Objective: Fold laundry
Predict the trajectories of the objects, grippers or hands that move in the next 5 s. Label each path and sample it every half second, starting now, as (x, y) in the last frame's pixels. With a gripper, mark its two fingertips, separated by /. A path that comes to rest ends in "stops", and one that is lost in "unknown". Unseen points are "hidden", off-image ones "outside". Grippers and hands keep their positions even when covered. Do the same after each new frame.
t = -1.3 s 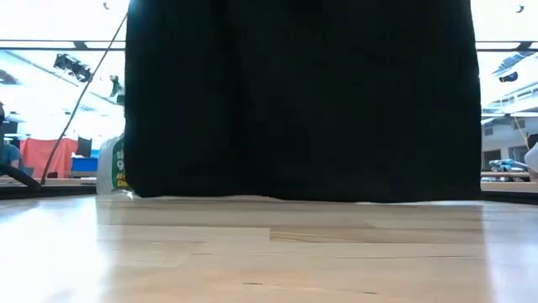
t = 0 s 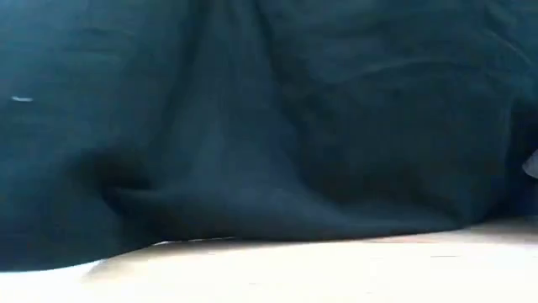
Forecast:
black garment: (269, 122) (259, 117) (249, 113) (240, 108) (261, 143) (252, 160) (248, 170) (244, 181) (246, 187) (261, 172) (282, 171)
robot's left gripper: outside outside outside outside outside (8, 52)/(7, 51) (64, 87)/(64, 87) (107, 102)/(107, 102) (102, 142)/(102, 142) (148, 95)/(148, 95) (167, 116)/(167, 116)
robot's right gripper: outside outside outside outside outside (417, 70)/(417, 70) (370, 89)/(369, 89) (352, 110)/(351, 110) (364, 138)/(363, 137) (383, 99)/(383, 99) (392, 109)/(392, 109)

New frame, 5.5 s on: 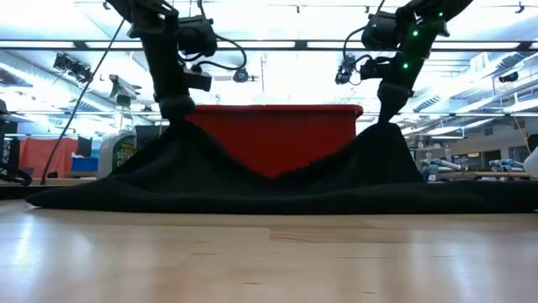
black garment: (282, 182) (256, 187) (272, 192) (277, 194) (277, 194) (277, 194) (274, 192) (246, 166) (240, 145) (257, 131) (268, 129)
robot's left gripper: (180, 133)/(180, 133) (169, 128)/(172, 136) (132, 124)/(125, 115) (68, 147)/(4, 138) (90, 164)/(38, 163) (65, 194)/(29, 198) (68, 186)/(66, 186) (175, 64)/(175, 64) (183, 27)/(183, 27) outside outside
robot's right gripper: (379, 128)/(379, 128) (385, 131)/(388, 129) (377, 107)/(381, 113) (345, 83)/(351, 93) (340, 78)/(347, 89) (331, 70)/(339, 82) (327, 57)/(332, 72) (307, 4)/(305, 27) outside/(269, 9) outside/(238, 16) outside/(225, 7)

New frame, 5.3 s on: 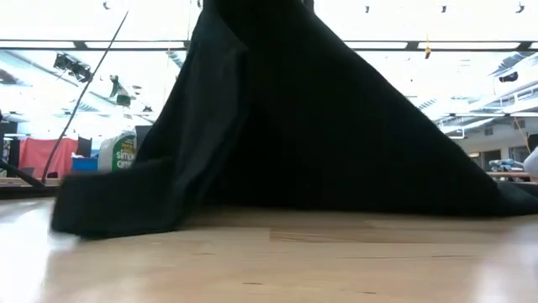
black garment: (273, 130) (286, 130) (291, 129) (299, 125) (313, 119) (295, 108) (254, 124) (239, 135) (340, 97) (441, 59) (265, 147)
robot's left gripper: outside (127, 55)/(114, 48) (139, 128)/(141, 127) (180, 143)/(184, 149) (204, 172)/(205, 173) outside outside outside outside outside outside
robot's right gripper: (223, 5)/(224, 7) outside outside outside outside outside outside outside outside outside outside

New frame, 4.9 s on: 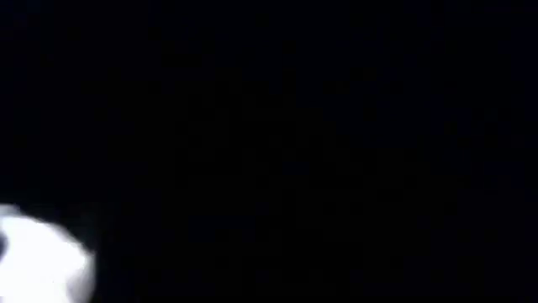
black garment: (277, 147) (214, 147) (210, 155) (231, 147) (225, 145) (225, 154) (221, 157) (217, 160) (204, 167) (190, 176) (192, 178)
robot's left gripper: outside outside (178, 68)/(178, 68) (208, 86)/(209, 86) (198, 83)/(198, 83) (188, 113)/(187, 113) (186, 116)/(186, 117) (176, 125)/(175, 125) (133, 159)/(129, 161) (103, 108)/(61, 97) (157, 129)/(149, 129)
robot's right gripper: outside (302, 7)/(302, 9) (302, 60)/(302, 60) (311, 80)/(312, 79) (308, 73)/(308, 74) (315, 101)/(315, 101) (327, 124)/(327, 125) (330, 133)/(329, 133) (344, 129)/(341, 131) (442, 76)/(400, 115) (313, 120)/(314, 135)

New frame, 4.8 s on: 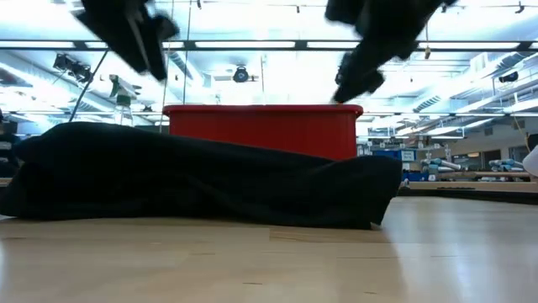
robot's left gripper: (162, 81)/(143, 73) (168, 162)/(165, 162) (161, 181)/(156, 179) (135, 187)/(135, 187) (133, 156)/(133, 156) (157, 178)/(165, 176) (185, 183)/(190, 182) (186, 167)/(193, 162) (193, 111)/(195, 98) (225, 159)/(225, 148) (213, 201)/(204, 200)
robot's right gripper: (349, 80)/(338, 103) (291, 116)/(294, 126) (292, 174)/(296, 179) (293, 196)/(296, 202) (293, 197)/(296, 203) (288, 190)/(292, 198) (285, 185)/(289, 194) (282, 182)/(286, 192) (286, 134)/(291, 145) (330, 168)/(336, 180) (347, 211)/(347, 211)

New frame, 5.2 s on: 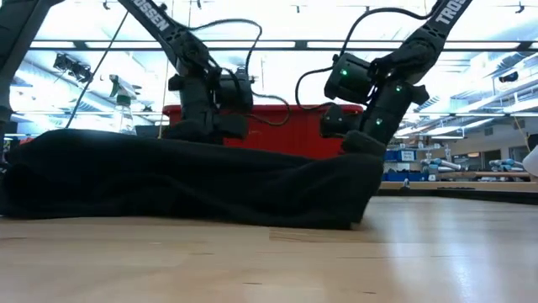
black garment: (187, 179) (233, 172) (246, 172) (274, 188) (277, 189) (279, 190) (282, 187) (282, 167) (280, 153) (278, 148) (288, 154)
robot's left gripper: (210, 195)/(206, 194) (221, 116)/(221, 116) (230, 121)/(230, 120) (237, 119)/(240, 114) (261, 110)/(256, 101) (301, 177)/(281, 194) (289, 209)/(284, 214) (267, 114)/(267, 114) (259, 117)/(259, 117) (248, 93)/(248, 93) (199, 74)/(201, 52)
robot's right gripper: (336, 204)/(336, 204) (329, 131)/(329, 131) (352, 138)/(352, 139) (395, 146)/(397, 152) (396, 123)/(401, 137) (397, 89)/(406, 103) (389, 75)/(397, 91) (388, 68)/(379, 83) (349, 107)/(338, 127) (317, 175)/(323, 166) (318, 143)/(318, 144)

